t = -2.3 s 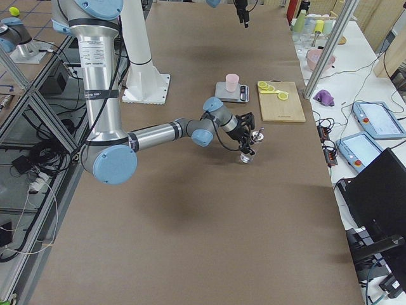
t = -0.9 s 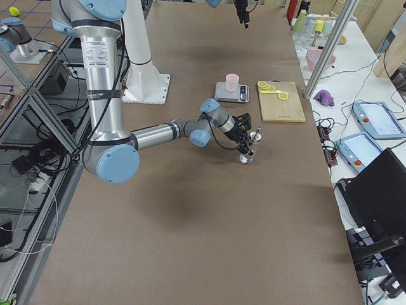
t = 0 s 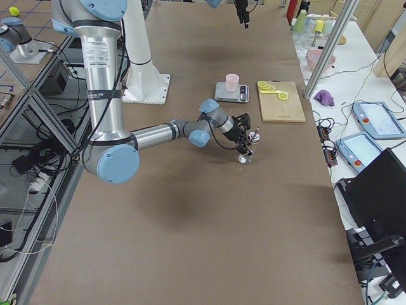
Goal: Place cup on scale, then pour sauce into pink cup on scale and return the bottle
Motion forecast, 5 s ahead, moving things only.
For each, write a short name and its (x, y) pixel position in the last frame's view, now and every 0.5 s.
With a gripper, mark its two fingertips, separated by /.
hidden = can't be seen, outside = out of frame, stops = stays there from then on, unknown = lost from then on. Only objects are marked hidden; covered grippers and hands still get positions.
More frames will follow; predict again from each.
robot's left gripper: (240, 26)/(245, 30) (240, 26)/(245, 30) (240, 26)/(245, 30) (240, 26)/(245, 30) (240, 26)/(245, 30) (240, 26)/(245, 30) (240, 26)/(245, 30) (240, 26)/(245, 30) (242, 24)/(247, 29) (248, 6)/(251, 12) outside
robot's right gripper: (251, 146)/(251, 155) (250, 146)/(251, 156) (249, 144)/(250, 156) (245, 148)/(246, 161) (240, 145)/(241, 159) (227, 140)/(228, 154) (217, 130)/(217, 146) (220, 127)/(222, 144) (236, 132)/(239, 150) (245, 154)/(250, 173) (233, 185)/(236, 207)

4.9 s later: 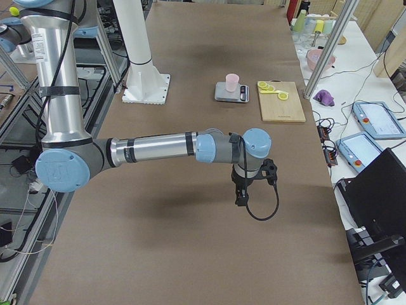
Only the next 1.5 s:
robot's left gripper: outside/(247, 2) outside outside/(237, 1) outside/(237, 2)
robot's right gripper: (235, 180)/(239, 201) (231, 188)/(233, 210) (229, 179)/(231, 201) (229, 182)/(229, 204)

